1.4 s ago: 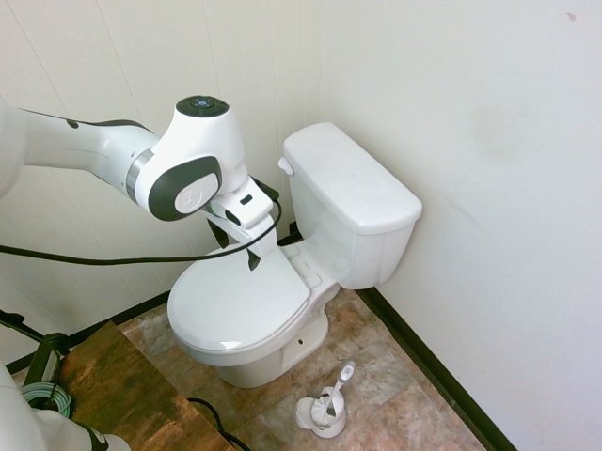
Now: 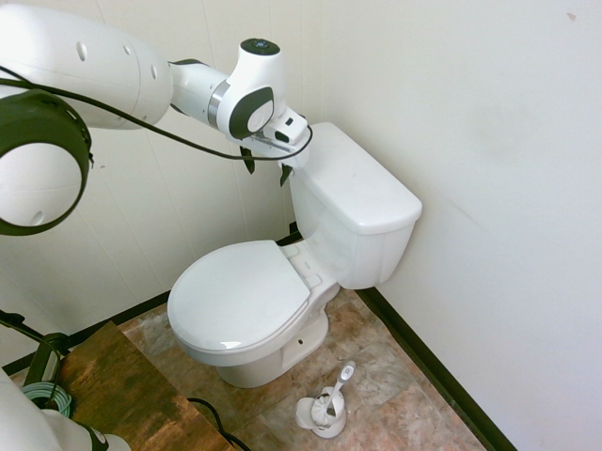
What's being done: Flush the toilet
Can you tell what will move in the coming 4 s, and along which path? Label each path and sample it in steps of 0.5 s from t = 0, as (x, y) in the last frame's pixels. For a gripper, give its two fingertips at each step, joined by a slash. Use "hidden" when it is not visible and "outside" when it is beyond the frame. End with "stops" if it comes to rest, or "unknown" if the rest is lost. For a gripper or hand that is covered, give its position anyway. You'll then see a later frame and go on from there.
robot gripper: (251, 174)/(281, 186) (256, 166)/(281, 175) (260, 159)/(281, 165) (268, 157)/(280, 160) (276, 159)/(281, 161) (278, 166)/(281, 167) (277, 170)/(280, 171) (281, 160)/(283, 160) (283, 157)/(285, 158)

